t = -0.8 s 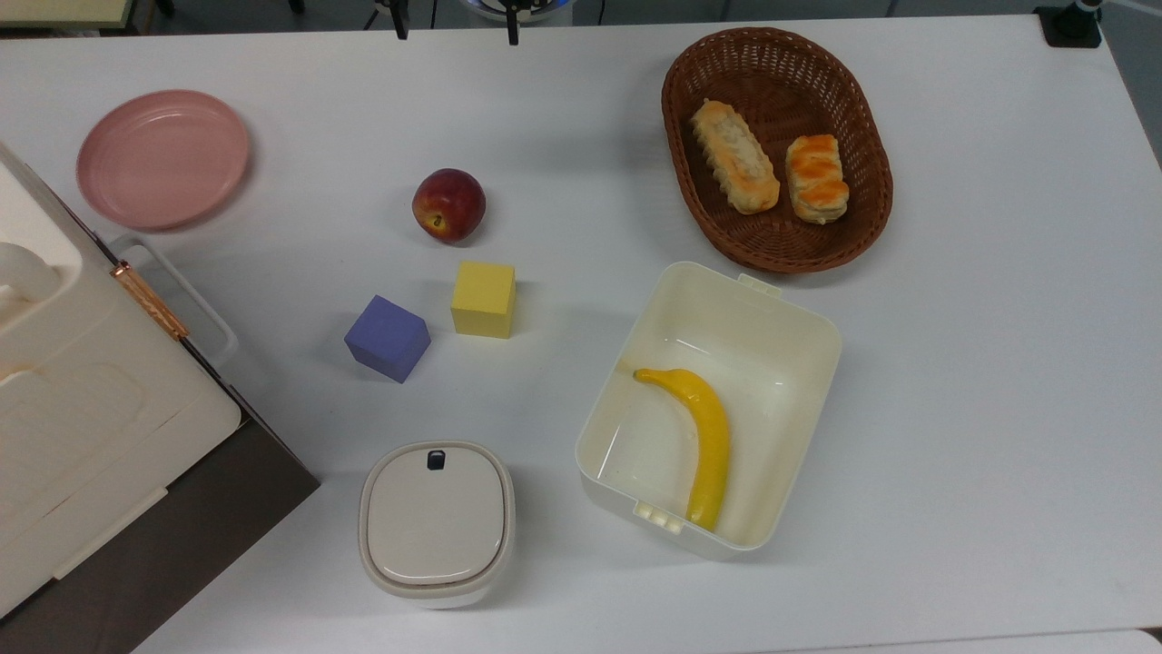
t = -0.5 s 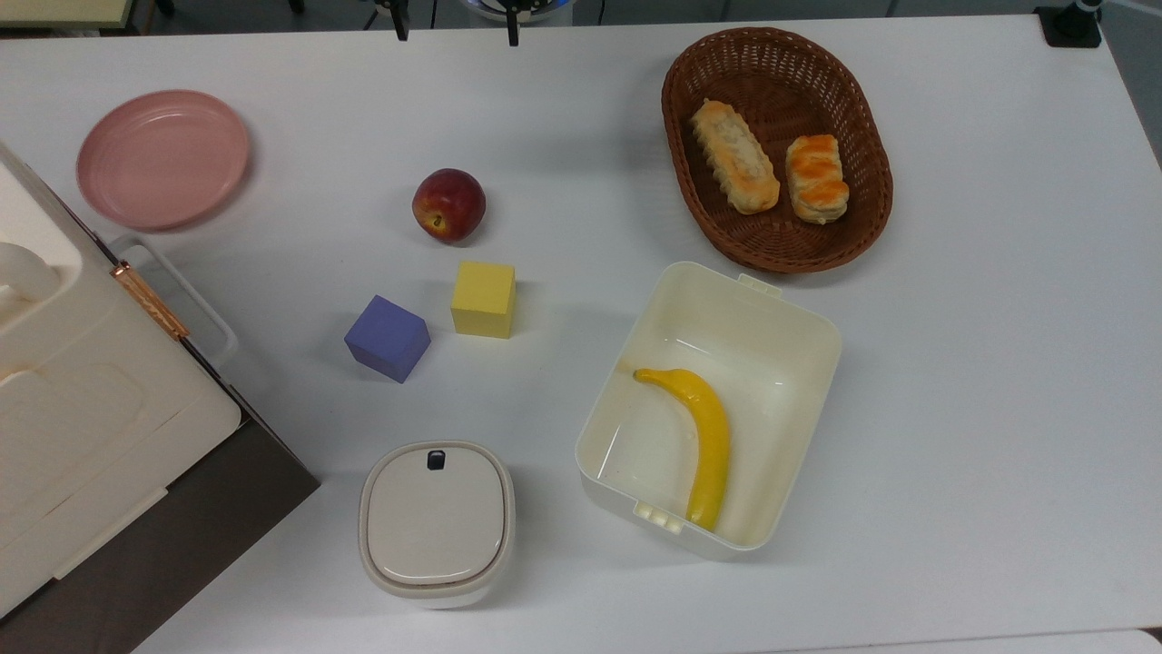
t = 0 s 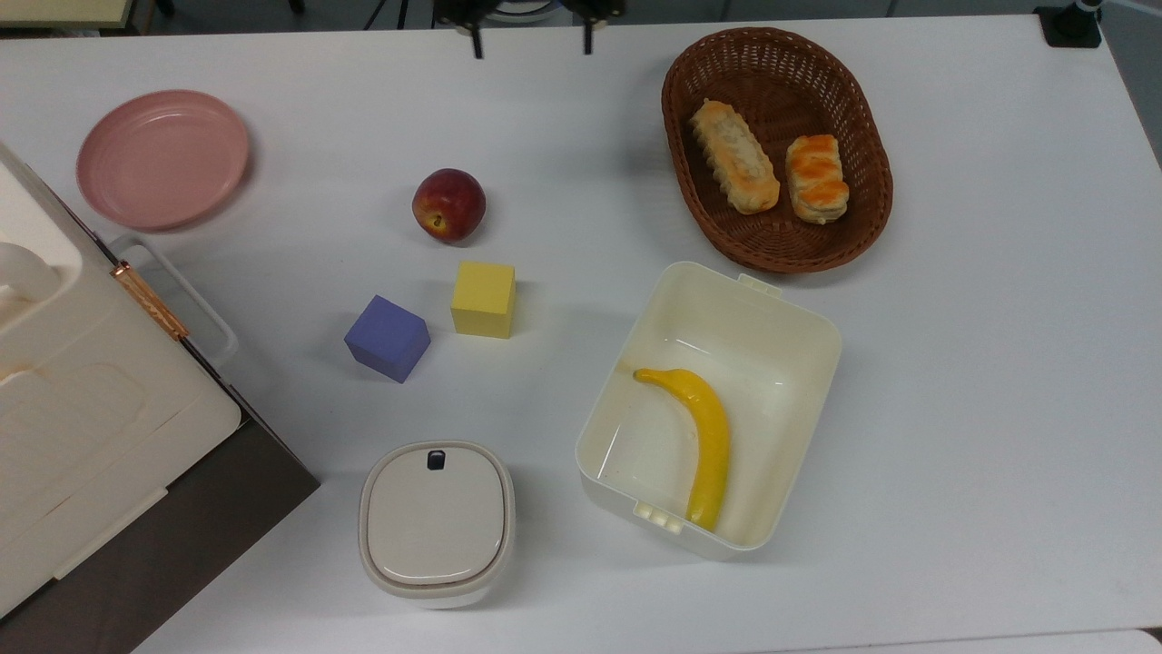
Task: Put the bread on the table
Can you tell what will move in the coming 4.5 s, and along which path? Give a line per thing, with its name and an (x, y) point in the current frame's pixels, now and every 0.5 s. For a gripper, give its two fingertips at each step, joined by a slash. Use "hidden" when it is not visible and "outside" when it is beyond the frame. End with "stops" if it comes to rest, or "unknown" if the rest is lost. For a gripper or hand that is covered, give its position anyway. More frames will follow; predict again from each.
short orange-glazed bread: (817, 178) (817, 178) (817, 178) (817, 178) (817, 182) (823, 170) (724, 170) (489, 184) (393, 234) (392, 256)
gripper: (482, 51)/(581, 48) (636, 61)/(726, 44) (744, 105)/(825, 96) (769, 152)/(840, 143) (785, 182)/(847, 173) (819, 179)/(838, 176) (738, 158)/(761, 156) (450, 186)/(483, 185) (315, 145)/(406, 152) (375, 41)/(474, 55)

